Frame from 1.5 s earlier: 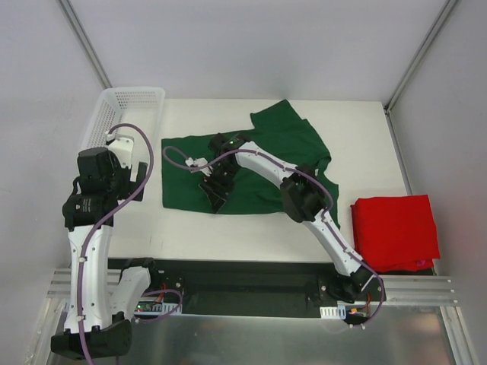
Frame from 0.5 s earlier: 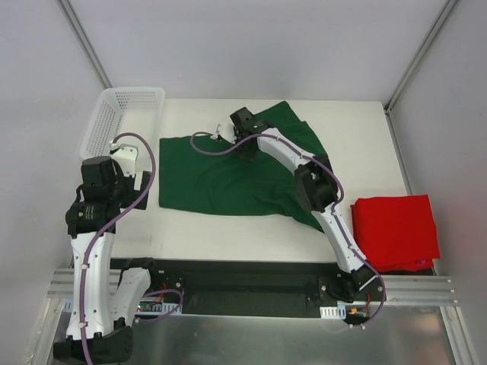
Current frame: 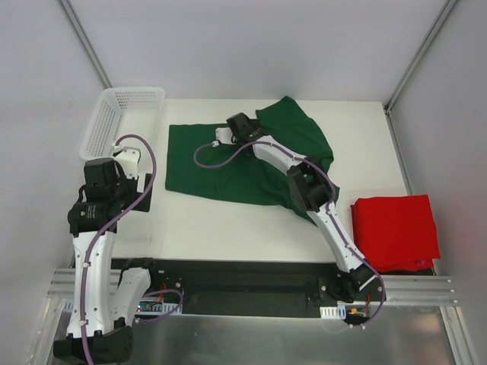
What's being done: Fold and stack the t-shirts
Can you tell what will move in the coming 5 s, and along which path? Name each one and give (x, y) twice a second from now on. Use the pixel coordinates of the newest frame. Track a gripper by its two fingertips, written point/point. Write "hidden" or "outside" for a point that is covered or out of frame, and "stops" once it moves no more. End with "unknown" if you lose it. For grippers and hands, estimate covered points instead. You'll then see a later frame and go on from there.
robot's left gripper: (114, 191)/(146, 197) (121, 192)/(152, 198) (131, 179)/(160, 186) (181, 134)/(203, 150) (194, 139)/(212, 155) (197, 135)/(214, 152) (196, 139)/(214, 155) (198, 140)/(215, 158) (197, 144)/(214, 161) (197, 145)/(213, 163) (194, 146)/(211, 164)
robot's right gripper: (258, 141)/(258, 124) (278, 128)/(280, 111) (315, 173)/(330, 152) (331, 223)/(344, 206) (325, 221)/(334, 210) (323, 225)/(326, 220) (324, 189)/(324, 189) (304, 179)/(305, 177) (307, 179)/(316, 165) (312, 218)/(319, 202) (307, 207)/(310, 200)

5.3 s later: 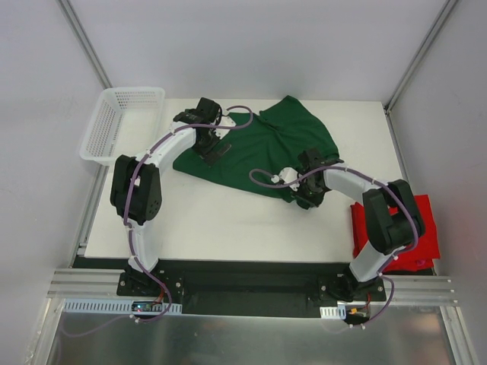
dark green t-shirt: (263, 151) (267, 158) (268, 159) (269, 159) (270, 159) (270, 160) stops
robot's right gripper: (310, 205)/(310, 205) (327, 217)/(327, 217) (329, 209)/(329, 209) (333, 173)/(333, 172) (337, 172)/(337, 171) (323, 206)/(323, 205) (305, 232)/(304, 232) (290, 209)/(290, 184) (293, 191)/(301, 171) (286, 185)/(294, 165) (296, 196)/(302, 177)

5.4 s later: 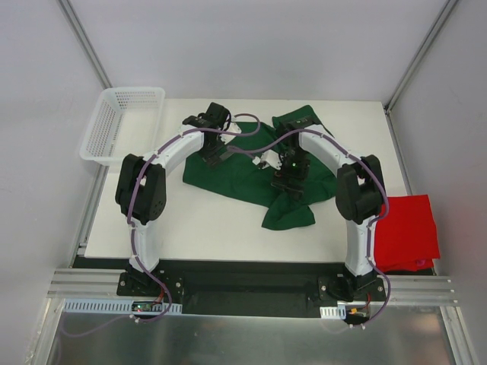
dark green t-shirt: (270, 163) (270, 163) (270, 163) (270, 163) (272, 164) (275, 168) (276, 169) stops
robot's left gripper: (195, 145)/(210, 165) (194, 151)/(208, 171) (193, 152)/(208, 172) (192, 151)/(207, 171) (193, 143)/(207, 164) (192, 144)/(206, 165) (192, 141)/(207, 161) (186, 143)/(202, 160) (182, 147)/(198, 164) (174, 171)/(190, 189) (183, 144)/(201, 162)
robot's right gripper: (297, 200)/(301, 181) (291, 192)/(296, 171) (289, 190)/(293, 173) (301, 185)/(301, 185) (333, 207)/(333, 207) (324, 224)/(323, 204) (310, 176)/(319, 155) (313, 170)/(326, 153) (319, 165)/(332, 147) (323, 161)/(335, 142) (313, 166)/(327, 148)

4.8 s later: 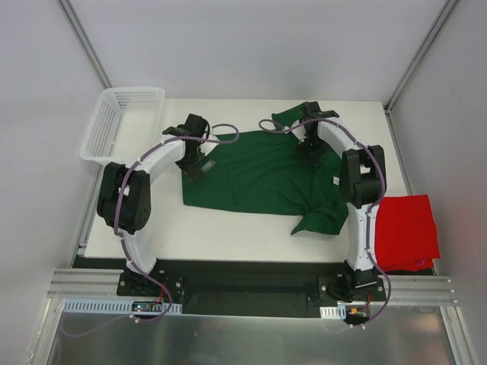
dark green t-shirt: (276, 173) (276, 173) (276, 172) (268, 167) (251, 158) (243, 154) stops
robot's left gripper: (174, 160)/(191, 179) (207, 131)/(224, 148) (223, 138)/(237, 156) (209, 124)/(221, 143) (186, 120)/(199, 140) (189, 134)/(205, 155) (112, 151)/(139, 160) (77, 173)/(108, 176) (80, 175)/(110, 178) (81, 178)/(112, 180) (83, 178)/(113, 181)
robot's right gripper: (320, 166)/(333, 147) (309, 177)/(321, 160) (319, 194)/(327, 172) (313, 203)/(318, 183) (310, 208)/(315, 190) (300, 222)/(304, 204) (289, 213)/(294, 187) (277, 227)/(279, 201) (273, 226)/(275, 200) (271, 229)/(272, 203) (283, 241)/(277, 216)

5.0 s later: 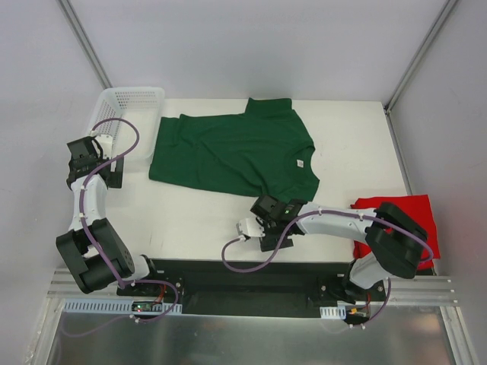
dark green t-shirt: (243, 154) (248, 163) (248, 163) (248, 163) (248, 163) (248, 164) (247, 171) stops
robot's left gripper: (83, 178)/(113, 181) (83, 178)/(113, 181) (86, 178)/(115, 180) (133, 159)/(158, 172) (175, 161)/(193, 178) (181, 162)/(198, 179) (173, 176)/(190, 193) (166, 181)/(184, 199) (166, 139)/(187, 157) (178, 144)/(196, 162) (176, 147)/(194, 166)
robot's right gripper: (282, 240)/(276, 214) (301, 251)/(291, 229) (291, 220)/(288, 196) (304, 196)/(314, 175) (313, 188)/(326, 168) (314, 193)/(326, 174) (316, 186)/(328, 165) (325, 184)/(335, 163) (321, 201)/(336, 180) (323, 249)/(329, 228) (315, 248)/(318, 228)

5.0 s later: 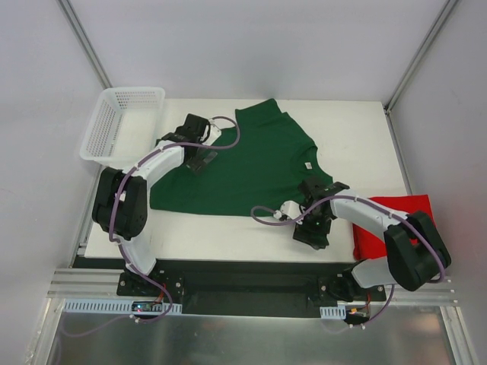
robot's right gripper: (315, 248)/(319, 227) (324, 255)/(327, 233) (322, 258)/(324, 238) (324, 246)/(324, 241) (332, 247)/(332, 247) (339, 249)/(339, 249) (337, 218)/(338, 217) (341, 202)/(342, 201) (330, 210)/(330, 210) (322, 188)/(322, 187) (329, 178)/(329, 178)

